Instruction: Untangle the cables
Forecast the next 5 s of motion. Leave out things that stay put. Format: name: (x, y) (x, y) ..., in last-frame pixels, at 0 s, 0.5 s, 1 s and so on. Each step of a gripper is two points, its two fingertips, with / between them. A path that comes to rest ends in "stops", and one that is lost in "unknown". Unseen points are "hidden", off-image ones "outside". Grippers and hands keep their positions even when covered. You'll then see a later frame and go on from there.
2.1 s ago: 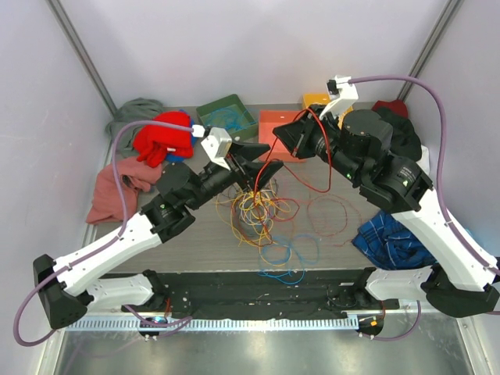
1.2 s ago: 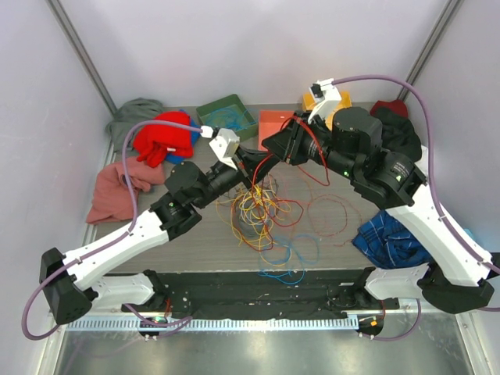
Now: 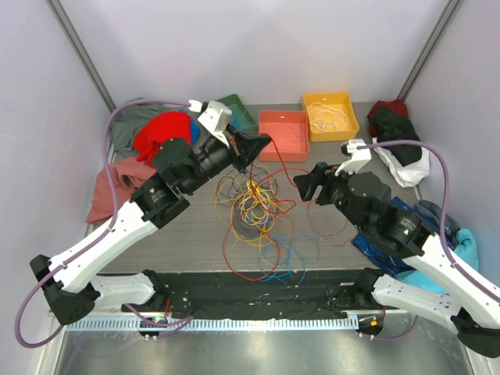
thick red cable: (262, 209) (262, 207) (262, 206) (262, 203) (264, 189) (266, 182) (266, 182) (276, 177) (292, 168) (283, 180) (279, 185)
robot's left gripper: (268, 135)/(269, 136) (273, 122)/(274, 123) (273, 113)/(274, 114) (253, 127)/(254, 128) (258, 90)/(258, 90) (269, 93)/(270, 93) (271, 92)/(271, 93) (261, 103)/(262, 103) (257, 105)/(258, 105) (270, 150)/(271, 150) (275, 153)/(275, 154)
robot's right gripper: (296, 177)/(316, 175) (270, 195)/(285, 189) (276, 186)/(292, 181) (329, 168)/(346, 164) (279, 204)/(296, 197) (262, 199)/(279, 190) (255, 186)/(272, 180) (275, 172)/(275, 172) (307, 154)/(307, 154) (308, 114)/(308, 114) (280, 121)/(280, 121)

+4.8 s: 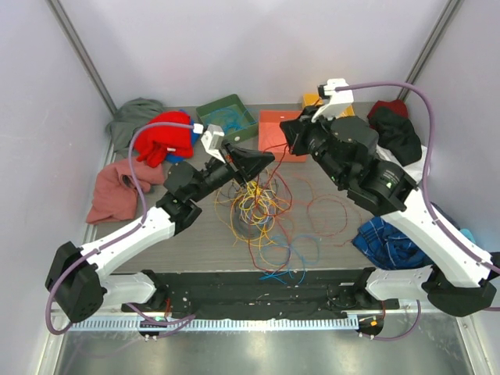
thick red cable: (279, 187) (278, 184) (278, 181) (279, 177) (284, 174) (280, 187) (273, 193) (267, 193) stops
robot's left gripper: (272, 154)/(273, 155) (279, 156)/(280, 157) (281, 155)/(282, 158) (282, 155)/(282, 155) (266, 137)/(266, 137) (259, 159)/(263, 165) (263, 167)/(270, 178) (256, 159)/(268, 172) (251, 153)/(267, 164) (238, 153)/(256, 165) (240, 158)/(260, 174)
robot's right gripper: (284, 123)/(284, 123) (277, 115)/(278, 115) (261, 125)/(261, 125) (256, 134)/(263, 132) (281, 152)/(303, 148) (293, 143)/(293, 143) (269, 139)/(270, 139) (262, 141)/(263, 141) (263, 141)/(263, 141) (266, 140)/(266, 140) (262, 142)/(262, 142)

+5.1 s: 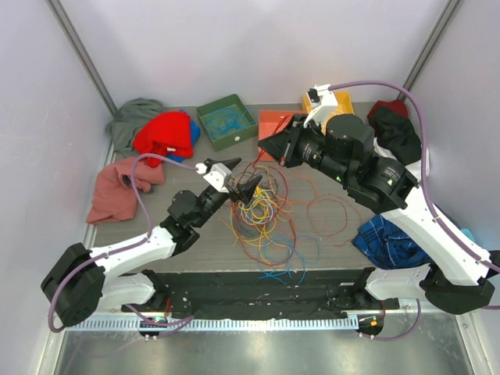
thick red cable: (265, 193) (265, 193) (264, 190) (261, 180) (254, 170) (272, 163) (285, 159) (281, 162) (279, 122) (275, 111) (279, 112)
robot's left gripper: (241, 159)/(261, 175) (243, 161)/(265, 175) (251, 153)/(259, 157) (249, 161)/(250, 162) (241, 144)/(242, 145) (253, 94)/(254, 94) (275, 105)/(276, 106) (270, 117)/(270, 117) (269, 61)/(270, 62) (264, 46)/(265, 47) (270, 46)/(271, 47)
robot's right gripper: (262, 142)/(262, 142) (261, 141)/(262, 141) (261, 142)/(262, 142) (263, 137)/(269, 137) (278, 154)/(301, 152) (309, 168)/(331, 165) (346, 162)/(366, 160) (328, 129)/(345, 124) (359, 145)/(375, 140) (297, 175)/(318, 168) (262, 179)/(282, 169)

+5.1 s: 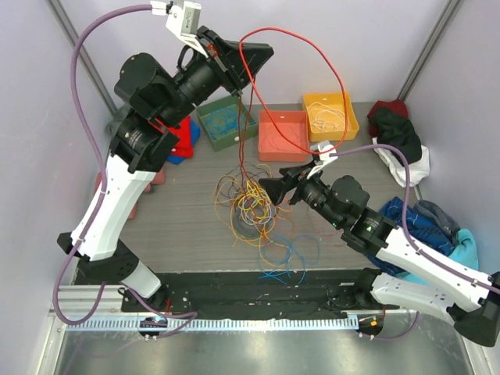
thick red cable: (280, 112) (280, 119) (279, 126) (282, 133) (288, 139) (294, 146) (286, 123) (282, 102) (283, 107) (283, 116) (284, 126)
robot's left gripper: (270, 47)/(271, 48) (274, 51)/(275, 52) (273, 65)/(274, 65) (251, 85)/(252, 85) (258, 138)/(259, 139) (273, 120)/(274, 121) (270, 106)/(270, 106) (269, 85)/(270, 85) (268, 80)/(268, 80) (271, 90)/(272, 91) (272, 90)/(272, 90)
robot's right gripper: (260, 179)/(280, 169) (241, 176)/(258, 165) (237, 165)/(241, 163) (271, 131)/(272, 131) (290, 125)/(291, 125) (293, 121)/(294, 121) (296, 104)/(296, 105) (282, 75)/(282, 76) (285, 86)/(286, 87) (285, 110)/(291, 113) (284, 109)/(301, 112)

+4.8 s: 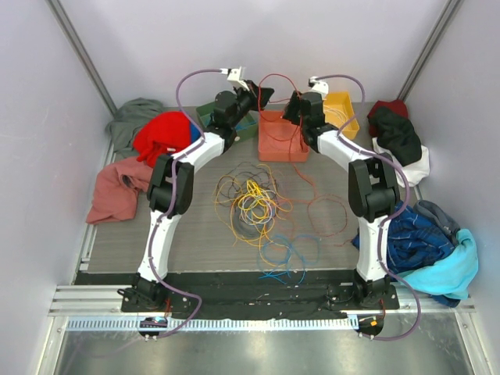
thick red cable: (284, 123) (284, 131) (283, 136) (284, 142) (291, 151) (294, 155) stops
robot's left gripper: (272, 90)/(272, 90) (269, 93)/(270, 93) (257, 91)/(257, 91) (262, 94)/(262, 94) (287, 111)/(288, 111) (269, 125)/(286, 128) (257, 103)/(281, 109) (279, 114)/(284, 115) (291, 135)/(293, 135) (265, 133)/(267, 133) (259, 115)/(281, 115)
robot's right gripper: (286, 109)/(300, 113) (288, 121)/(305, 125) (295, 109)/(313, 113) (307, 125)/(325, 131) (303, 147)/(320, 152) (314, 140)/(332, 146) (316, 141)/(334, 147) (320, 142)/(338, 149) (320, 149)/(338, 155) stops

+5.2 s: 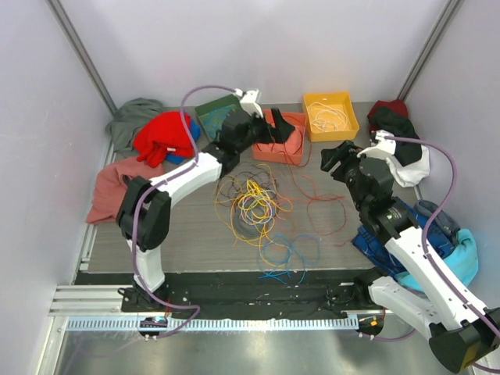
thick red cable: (291, 155) (291, 155) (288, 146) (285, 136) (282, 127) (280, 119) (280, 124) (280, 130) stops
thin pale red cable: (317, 211) (317, 211) (316, 210) (314, 208) (313, 206) stops
robot's left gripper: (272, 127)/(294, 128) (272, 172)/(293, 167) (284, 171)/(297, 167) (291, 165)/(292, 165) (274, 99)/(275, 99) (278, 94)/(279, 94) (271, 88)/(272, 88) (271, 92)/(272, 93) (263, 104)/(288, 108) (248, 89)/(277, 93) (241, 140)/(265, 136)
robot's right gripper: (324, 151)/(342, 157) (324, 153)/(342, 159) (325, 153)/(343, 160) (325, 154)/(343, 160) (326, 154)/(344, 160) (327, 154)/(345, 161) (330, 155)/(348, 162) (329, 160)/(348, 166) stops

